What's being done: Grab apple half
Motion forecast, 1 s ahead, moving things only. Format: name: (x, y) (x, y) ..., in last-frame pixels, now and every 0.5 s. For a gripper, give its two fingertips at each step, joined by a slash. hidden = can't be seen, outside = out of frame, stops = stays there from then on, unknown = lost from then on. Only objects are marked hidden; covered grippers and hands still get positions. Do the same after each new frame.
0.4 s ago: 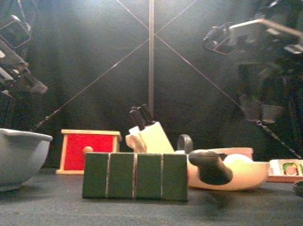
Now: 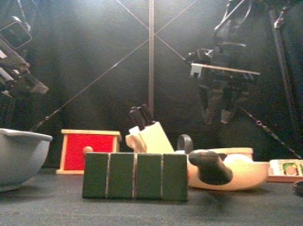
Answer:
right gripper: (208, 124)/(225, 123) (216, 158)/(232, 159) (219, 169)/(235, 170)

